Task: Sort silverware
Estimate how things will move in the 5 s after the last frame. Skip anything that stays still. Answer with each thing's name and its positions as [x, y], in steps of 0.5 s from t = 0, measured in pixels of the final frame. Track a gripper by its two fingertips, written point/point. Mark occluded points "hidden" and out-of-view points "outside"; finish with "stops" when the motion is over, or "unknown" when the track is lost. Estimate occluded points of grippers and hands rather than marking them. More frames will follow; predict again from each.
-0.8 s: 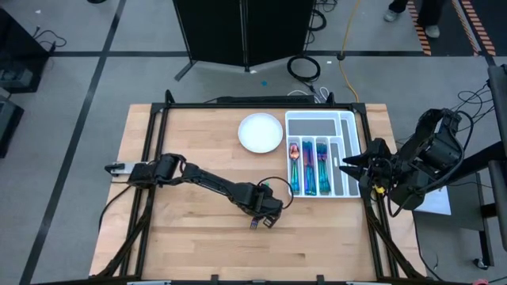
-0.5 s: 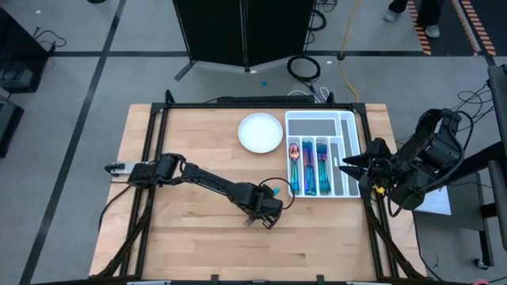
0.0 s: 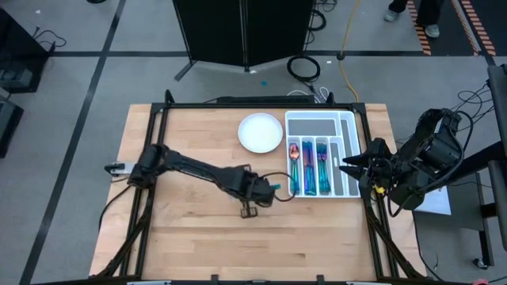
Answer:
iridescent fork: [254, 188] [288, 162] [317, 163] [323, 167] stops
robot's left gripper: [250, 191]/[250, 191] [285, 163]/[285, 163] [316, 159]/[316, 159] [322, 165]/[321, 165] [322, 162]/[322, 162] [323, 162]/[321, 162] [330, 148]/[328, 150] [298, 136]/[297, 139] [232, 143]/[232, 144] [202, 147]/[202, 147] [176, 139]/[176, 140]
robot's right gripper: [340, 166]/[343, 160] [342, 165]/[345, 160] [342, 164]/[346, 159] [343, 163]/[346, 159] [343, 163]/[346, 159] [343, 164]/[347, 160] [343, 164]/[346, 159] [342, 165]/[345, 159] [337, 175]/[338, 173] [311, 170]/[311, 170] [320, 154]/[320, 154]

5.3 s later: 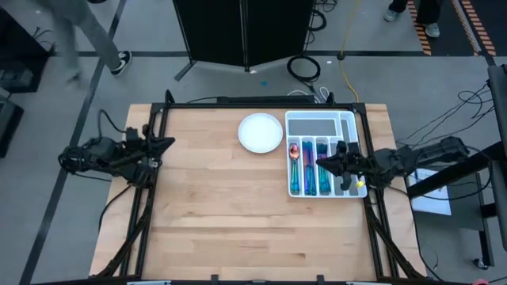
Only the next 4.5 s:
robot's left gripper: [176, 139]/[176, 140] [187, 147]/[187, 148] [192, 154]/[192, 155] [196, 158]/[196, 158] stops
robot's right gripper: [316, 161]/[316, 161] [311, 166]/[311, 166] stops

